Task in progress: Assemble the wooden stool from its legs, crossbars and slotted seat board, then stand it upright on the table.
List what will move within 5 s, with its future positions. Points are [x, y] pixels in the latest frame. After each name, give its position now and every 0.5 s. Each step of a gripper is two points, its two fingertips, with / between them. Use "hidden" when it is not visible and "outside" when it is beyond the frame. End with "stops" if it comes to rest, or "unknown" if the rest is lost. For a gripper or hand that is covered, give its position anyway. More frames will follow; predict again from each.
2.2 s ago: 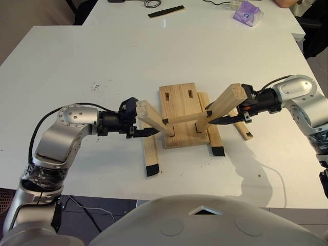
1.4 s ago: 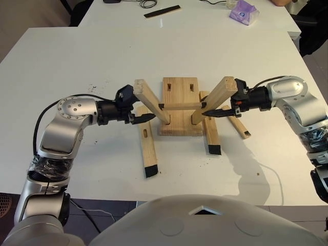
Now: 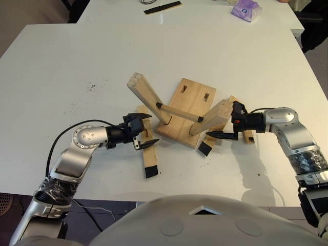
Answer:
wooden seat board with two legs and crossbar: [183, 111] [183, 111] [183, 111] [183, 111] [181, 109] [178, 107] [174, 105] [171, 106] [172, 107] [173, 106] [177, 103]
slotted wooden leg with black tip: [147, 140] [136, 132] [131, 130] [129, 129] [124, 133] [119, 136] [115, 140] [113, 143] stops
slotted wooden leg with black tip: [219, 126] [232, 125] [239, 126] [242, 126] [248, 124] [255, 122] [255, 118] [233, 106] [227, 107] stops
short wooden crossbar: [247, 127] [248, 127] [249, 126] [252, 126] [257, 128] [261, 131] [265, 133] [266, 133] stops
left gripper: [152, 116]/[160, 139] [141, 108]/[149, 131] [137, 90]/[149, 112] [138, 64]/[155, 85] [152, 79]/[166, 101] [166, 94]/[177, 117] [174, 99]/[184, 123] [154, 74]/[167, 97] [129, 83]/[140, 103] [147, 94]/[153, 116] [148, 98]/[158, 119]
right gripper: [209, 115]/[206, 133] [229, 114]/[224, 136] [230, 123]/[229, 147] [217, 131]/[219, 158] [215, 123]/[212, 147] [213, 115]/[206, 135] [211, 112]/[202, 130] [207, 126]/[203, 149] [202, 127]/[197, 149] [197, 120]/[188, 139] [208, 111]/[198, 130]

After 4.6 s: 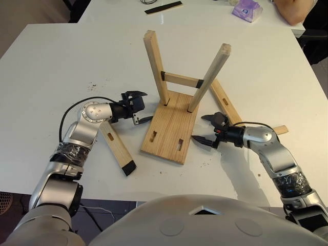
wooden seat board with two legs and crossbar: [175, 106] [177, 103] [183, 104] [185, 101] [186, 99] stops
short wooden crossbar: [268, 133] [268, 133] [268, 133] [268, 133] [268, 133] [268, 133] [268, 133] [268, 133] [266, 121] [263, 100] [243, 94]
left gripper: [148, 94]/[154, 117] [148, 99]/[159, 119] [150, 98]/[161, 118] [151, 96]/[163, 116] [146, 96]/[157, 117] [145, 97]/[156, 119] [148, 100]/[160, 121] [151, 101]/[162, 123] [154, 91]/[166, 113] [156, 75]/[172, 97] [169, 73]/[183, 95]
right gripper: [201, 117]/[191, 136] [210, 110]/[200, 129] [212, 111]/[201, 130] [215, 106]/[203, 125] [239, 101]/[228, 124] [266, 101]/[259, 125] [276, 113]/[276, 136] [278, 123]/[279, 141] [276, 116]/[277, 130] [274, 102]/[273, 114] [255, 99]/[254, 110]

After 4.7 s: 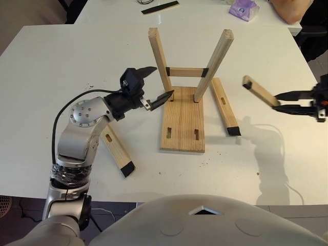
slotted wooden leg with black tip: [114, 143] [114, 143] [114, 143] [114, 143] [114, 143] [114, 143] [114, 143] [118, 141] [128, 136] [139, 131] [144, 128]
short wooden crossbar: [261, 92] [231, 94] [200, 96] [193, 103] [189, 102] [114, 107] [102, 120] [105, 123] [118, 120] [130, 116] [136, 114]
left gripper: [157, 68]/[174, 90] [177, 76]/[189, 97] [196, 83]/[204, 105] [202, 95]/[206, 107] [196, 94]/[200, 105] [120, 100]/[124, 109] [108, 114]/[112, 122] [111, 116]/[114, 124] [124, 112]/[128, 119] [136, 108]/[141, 115] [141, 107]/[146, 114]
right gripper: [273, 97]/[272, 108] [243, 100]/[242, 112] [213, 104]/[212, 116] [206, 107]/[205, 120] [204, 105]/[206, 121] [232, 101]/[225, 115] [236, 101]/[228, 114] [235, 101]/[227, 114] [233, 99]/[226, 112] [231, 96]/[225, 110] [231, 98]/[224, 112]

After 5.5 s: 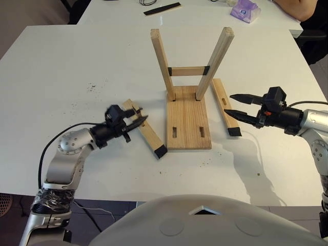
slotted wooden leg with black tip: [145, 128] [146, 132] [146, 132] [146, 132] [146, 132] [146, 132] [145, 131] [143, 129] [135, 127] [124, 125] [114, 122]
short wooden crossbar: [137, 114] [136, 119] [137, 121] [137, 121] [137, 121] [137, 121] [136, 120] [134, 118] [125, 115] [114, 112] [103, 109]
left gripper: [143, 108]/[148, 116] [139, 113]/[149, 124] [135, 83]/[147, 98] [143, 55]/[157, 71] [142, 48]/[158, 64] [160, 108]/[173, 121] [155, 129]/[164, 144] [143, 137]/[148, 154] [139, 136]/[143, 154] [136, 133]/[140, 150] [134, 129]/[138, 147]
right gripper: [230, 96]/[224, 110] [229, 98]/[223, 111] [229, 98]/[223, 112] [228, 93]/[222, 107] [226, 95]/[220, 109] [229, 95]/[222, 108] [228, 95]/[221, 108] [226, 97]/[219, 109] [225, 96]/[218, 109] [224, 95]/[217, 108] [223, 94]/[216, 107]

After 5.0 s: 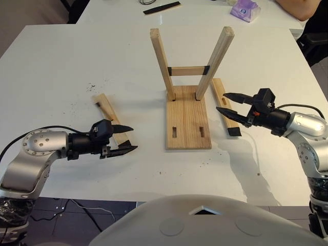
slotted wooden leg with black tip: [114, 122] [114, 122] [113, 122] [111, 120] [110, 119] [109, 118] [114, 88] [130, 18] [214, 54] [218, 64] [221, 60]
short wooden crossbar: [103, 109] [103, 109] [104, 109] [101, 105] [100, 104] [100, 103] [90, 74] [69, 4] [133, 37] [147, 51] [156, 46]
left gripper: [134, 129]/[138, 147] [146, 130]/[154, 145] [131, 138]/[137, 152] [105, 117]/[115, 131] [95, 114]/[108, 126] [98, 118]/[110, 127] [105, 96]/[117, 105] [119, 41]/[134, 55] [170, 77]/[183, 100] [176, 85]/[187, 107] [168, 92]/[178, 112]
right gripper: [223, 94]/[216, 107] [222, 99]/[215, 112] [223, 103]/[216, 115] [227, 103]/[219, 114] [229, 102]/[221, 113] [227, 101]/[219, 113] [229, 86]/[222, 101] [236, 51]/[230, 71] [218, 60]/[206, 85] [202, 77]/[191, 94] [205, 71]/[193, 87]

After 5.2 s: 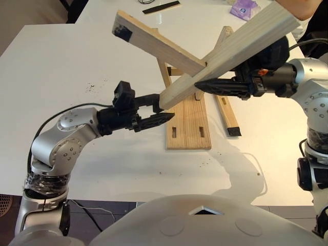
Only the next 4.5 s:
slotted wooden leg with black tip: [223, 58] [225, 87] [227, 115] [225, 117] stops
slotted wooden leg with black tip: [225, 106] [225, 106] [225, 106] [225, 106] [225, 106] [224, 106] [228, 101] [243, 74] [274, 10] [247, 20]
short wooden crossbar: [159, 44] [176, 81] [192, 119] [190, 120] stops
left gripper: [165, 95]/[175, 114] [153, 101]/[163, 116] [142, 106]/[151, 118] [143, 108]/[152, 119] [142, 107]/[152, 118] [141, 102]/[152, 112] [140, 94]/[153, 104] [142, 65]/[156, 76] [183, 1]/[202, 20] [197, 0]/[224, 8]
right gripper: [206, 68]/[194, 85] [210, 91]/[205, 107] [213, 114]/[215, 129] [220, 112]/[219, 130] [229, 111]/[223, 128] [235, 113]/[225, 123] [237, 112]/[228, 120] [255, 88]/[245, 96] [284, 33]/[274, 49] [247, 68]/[259, 93]

